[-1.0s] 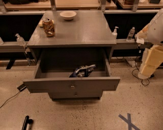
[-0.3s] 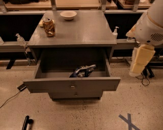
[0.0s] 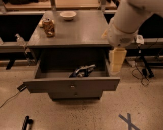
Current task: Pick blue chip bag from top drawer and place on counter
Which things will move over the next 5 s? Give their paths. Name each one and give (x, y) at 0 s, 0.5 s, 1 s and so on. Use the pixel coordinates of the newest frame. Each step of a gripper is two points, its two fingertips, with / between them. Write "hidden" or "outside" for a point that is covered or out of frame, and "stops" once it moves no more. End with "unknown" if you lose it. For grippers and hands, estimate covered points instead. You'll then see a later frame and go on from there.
blue chip bag: (83, 72) (83, 72) (83, 72) (82, 72) (82, 72) (82, 72) (82, 69) (83, 65) (83, 61) (83, 46) (81, 26)
robot gripper: (115, 73)/(103, 37) (103, 74)/(87, 39) (104, 71)/(87, 41) (105, 70)/(86, 46) (101, 72)/(84, 54) (98, 74)/(82, 62) (95, 70)/(83, 62) (93, 64)/(85, 58) (90, 58)/(88, 54) (92, 43)/(90, 38) (91, 23)/(88, 17)

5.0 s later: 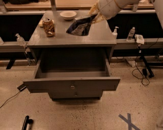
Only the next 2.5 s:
blue chip bag: (81, 26) (80, 17) (80, 16) (82, 19) (83, 26) (83, 31)
robot gripper: (91, 23)/(88, 17) (88, 15)/(86, 9) (86, 14)/(85, 9) (87, 18)/(86, 13) (91, 26)/(86, 12) (94, 32)/(86, 9)

